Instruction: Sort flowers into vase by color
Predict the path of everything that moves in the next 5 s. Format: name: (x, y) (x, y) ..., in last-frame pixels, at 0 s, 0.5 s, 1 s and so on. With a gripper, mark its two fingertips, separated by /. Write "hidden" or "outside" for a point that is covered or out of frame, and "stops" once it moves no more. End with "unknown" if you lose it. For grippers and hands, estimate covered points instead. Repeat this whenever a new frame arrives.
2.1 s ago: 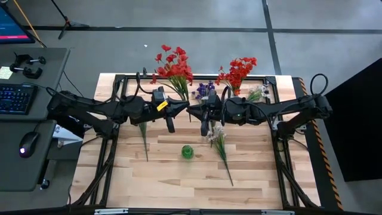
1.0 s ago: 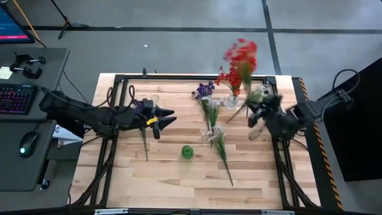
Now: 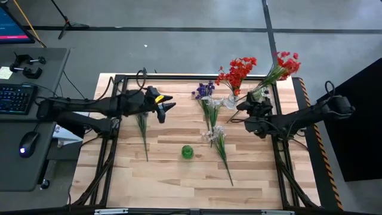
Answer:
red poppy bunch: (280, 70) (283, 70) (275, 61) (258, 46) (278, 52) (292, 57) (284, 56) (278, 56) (275, 57) (271, 56) (260, 54)
robot's left gripper: (173, 98)/(176, 103) (173, 95)/(175, 100) (172, 85)/(174, 90) (168, 79)/(171, 83) (159, 69)/(162, 73) (161, 66)/(164, 69) (161, 66)/(164, 69) (159, 64)/(163, 67) stops
robot's right gripper: (249, 93)/(249, 93) (255, 95)/(255, 95) (258, 90)/(258, 90) (245, 81)/(245, 81) (269, 69)/(269, 69) (262, 79)/(262, 79) (252, 83)/(252, 83) (250, 84)/(250, 84) (248, 84)/(248, 84) (246, 84)/(246, 84) (244, 81)/(244, 81)

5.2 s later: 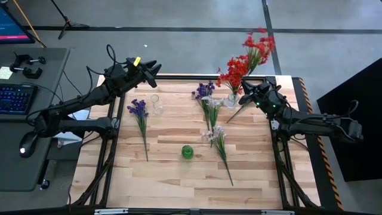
red poppy bunch: (256, 53) (254, 54) (249, 56) (243, 61) (239, 66) stops
robot's right gripper: (242, 82)/(242, 82) (242, 82)/(242, 82) (240, 82)/(240, 82) (238, 86)/(238, 86) (237, 90)/(237, 90) (237, 92)/(237, 92) (235, 93)/(238, 91) (235, 92)/(239, 90) (239, 90)/(243, 88) (239, 85)/(242, 82) (238, 83)/(240, 81)

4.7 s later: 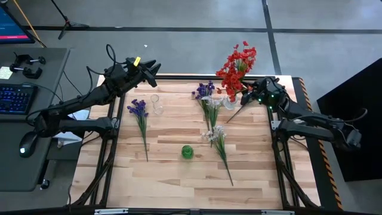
red poppy bunch: (241, 66) (241, 66) (239, 70) (238, 74) (237, 78) (239, 78) stops
robot's left gripper: (156, 61)/(160, 64) (156, 61)/(160, 63) (154, 59)/(159, 61) (154, 59)/(159, 61) (154, 59)/(159, 61) (154, 59)/(159, 61) (154, 58)/(159, 61) (154, 58)/(159, 61) (154, 57)/(159, 60) (170, 78)/(174, 83) (148, 114)/(154, 116)
robot's right gripper: (238, 85)/(241, 82) (239, 82)/(240, 81) (238, 83)/(238, 83) (238, 88)/(238, 88) (237, 89)/(237, 88) (237, 86)/(242, 83) (247, 82)/(255, 77) (252, 76)/(260, 72) (261, 67)/(269, 62) (261, 63)/(268, 57) (264, 60)/(272, 55)

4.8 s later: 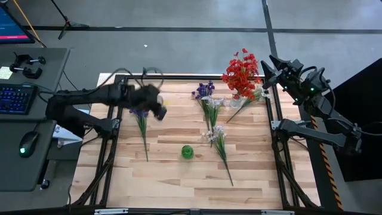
purple flower bunch: (141, 121) (141, 121) (141, 121) (142, 121) (144, 121) (140, 116) (140, 92) (145, 50) (147, 56) (141, 62) (144, 69)
robot's left gripper: (160, 103)/(165, 107) (142, 131)/(149, 131) (137, 133)/(143, 132) (139, 128)/(145, 127) (143, 131)/(149, 130) (145, 130)/(146, 130) (138, 109)/(138, 109) (151, 60)/(151, 60) (148, 72)/(148, 72) (147, 75)/(147, 75) (148, 81)/(148, 81)

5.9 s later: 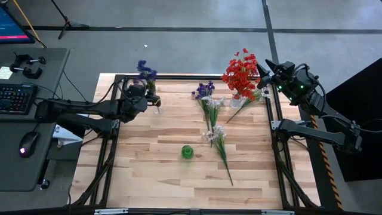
robot's left gripper: (149, 85)/(153, 86) (151, 87)/(157, 91) (146, 88)/(151, 91) (156, 86)/(160, 90) (146, 78)/(151, 82) (145, 96)/(147, 101) (144, 92)/(147, 98) (148, 87)/(151, 92) (150, 87)/(154, 93) (150, 87)/(154, 92) (151, 82)/(154, 87)
robot's right gripper: (257, 64)/(265, 61) (258, 63)/(266, 60) (255, 66)/(262, 62) (255, 76)/(259, 72) (226, 109)/(227, 104) (202, 126)/(209, 123) (205, 125)/(213, 123) (204, 120)/(211, 118) (202, 119)/(209, 117) (202, 119)/(210, 117) (205, 116)/(207, 116)

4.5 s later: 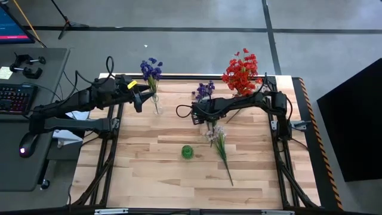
purple flower bunch: (205, 102) (203, 102) (191, 99) (179, 77) (189, 62) (182, 65) (162, 68) (153, 73) (153, 79) (156, 85) (158, 86)
robot's left gripper: (150, 87)/(154, 92) (151, 82)/(154, 87) (142, 74)/(145, 79) (126, 66)/(128, 71) (122, 64)/(124, 69) (126, 69)/(128, 73) (122, 69)/(124, 74) (122, 69)/(123, 74) (121, 69)/(123, 74) (121, 68)/(123, 73) (112, 63)/(114, 68)
robot's right gripper: (202, 119)/(210, 117) (205, 116)/(207, 116) (190, 116)/(190, 116) (193, 98)/(193, 98) (183, 83)/(183, 83) (169, 83)/(169, 83) (156, 84)/(156, 84) (154, 90)/(154, 90) (154, 92)/(155, 91) (152, 96)/(157, 90) (156, 99)/(161, 92)

